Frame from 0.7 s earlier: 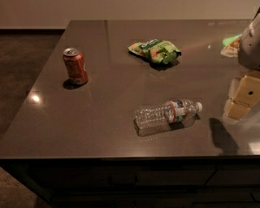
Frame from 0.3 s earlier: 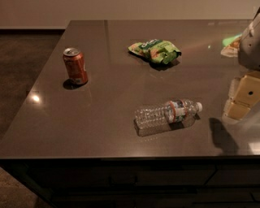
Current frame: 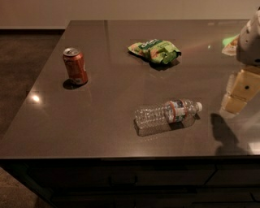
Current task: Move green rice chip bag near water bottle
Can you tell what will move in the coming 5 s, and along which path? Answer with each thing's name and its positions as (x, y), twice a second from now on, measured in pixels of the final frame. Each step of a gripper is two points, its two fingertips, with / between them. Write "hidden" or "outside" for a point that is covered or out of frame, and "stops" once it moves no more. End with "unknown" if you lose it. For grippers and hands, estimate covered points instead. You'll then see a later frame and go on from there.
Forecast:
green rice chip bag: (156, 52) (156, 52) (156, 52) (156, 52) (156, 52) (156, 52) (156, 52) (156, 52) (156, 52) (159, 53) (167, 58)
robot gripper: (226, 115)/(224, 52) (214, 98)/(221, 45) (204, 85)/(219, 40) (193, 75)/(214, 38) (180, 68)/(201, 38) (169, 65)/(190, 36) (161, 63)/(181, 36) (157, 62)/(175, 37) (159, 61)/(171, 44) (165, 59)/(170, 52) (173, 63)/(177, 57)

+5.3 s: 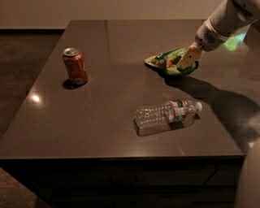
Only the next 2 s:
green rice chip bag: (173, 62) (171, 71) (168, 76) (165, 79) (164, 79)
robot gripper: (179, 67)/(182, 62) (179, 77)/(182, 71) (176, 85)/(179, 78) (173, 88)/(176, 80) (172, 89)/(175, 79)

